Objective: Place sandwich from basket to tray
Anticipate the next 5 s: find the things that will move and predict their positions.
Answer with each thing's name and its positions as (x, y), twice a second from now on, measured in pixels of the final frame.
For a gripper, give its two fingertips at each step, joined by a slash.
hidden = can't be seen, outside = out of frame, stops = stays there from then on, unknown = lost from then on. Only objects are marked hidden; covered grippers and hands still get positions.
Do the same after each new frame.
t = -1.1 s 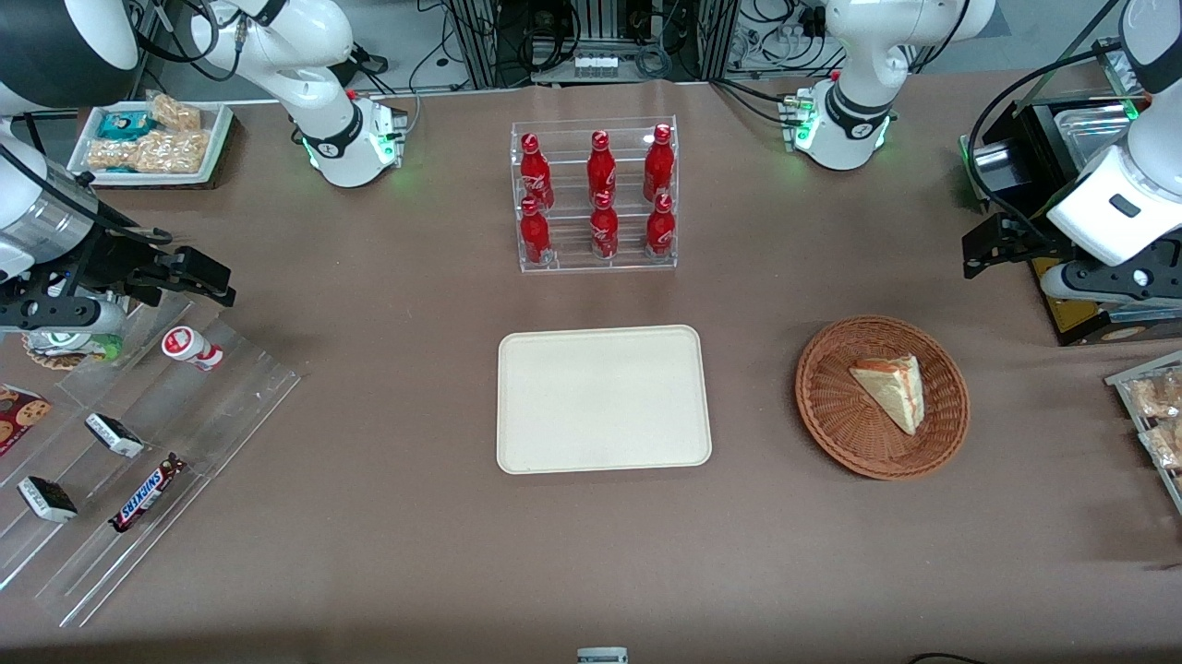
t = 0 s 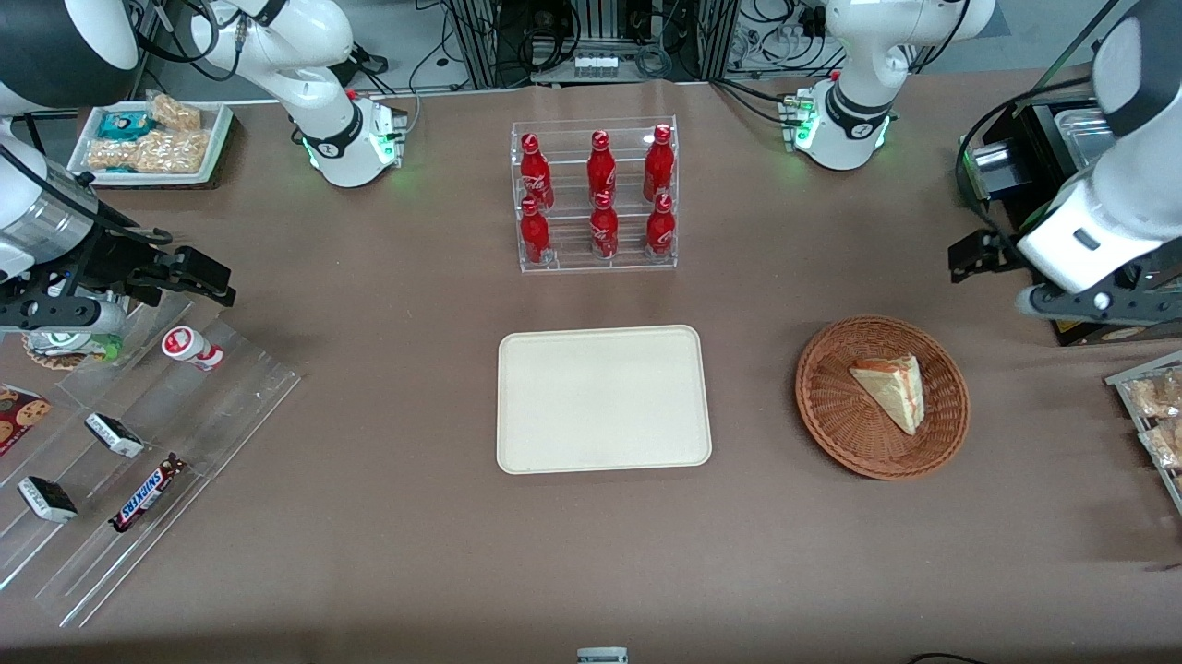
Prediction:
triangular sandwich: (892, 389) (892, 389) (892, 389) (892, 389) (892, 389) (812, 399) (711, 411) (622, 406) (609, 409) stops
gripper: (955, 278)/(1030, 283) (908, 334)/(970, 338) (885, 360)/(939, 356) (888, 384)/(925, 355) (884, 385)/(904, 367) (852, 386)/(861, 380) (704, 379)/(712, 377) (617, 372)/(625, 371) (606, 383)/(616, 382) (586, 383)/(626, 378) (672, 376)/(731, 358)

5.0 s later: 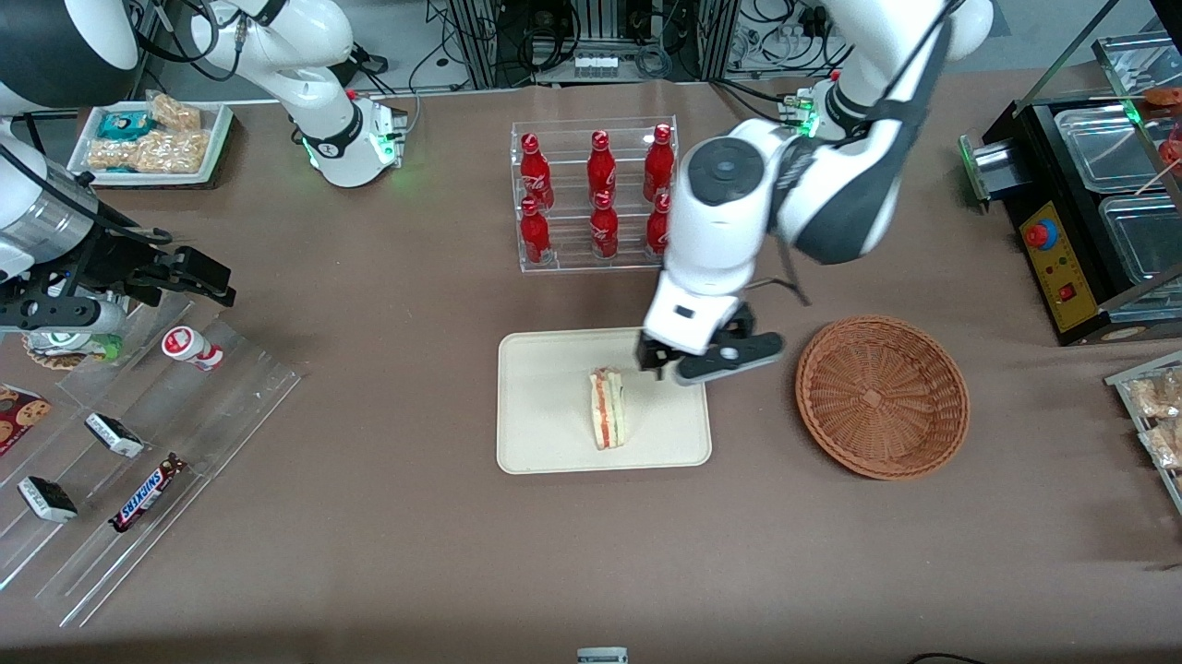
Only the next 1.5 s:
gripper: (663, 376)/(723, 358) (794, 380)/(855, 363) (904, 330)/(973, 319) (974, 268)/(1052, 267)

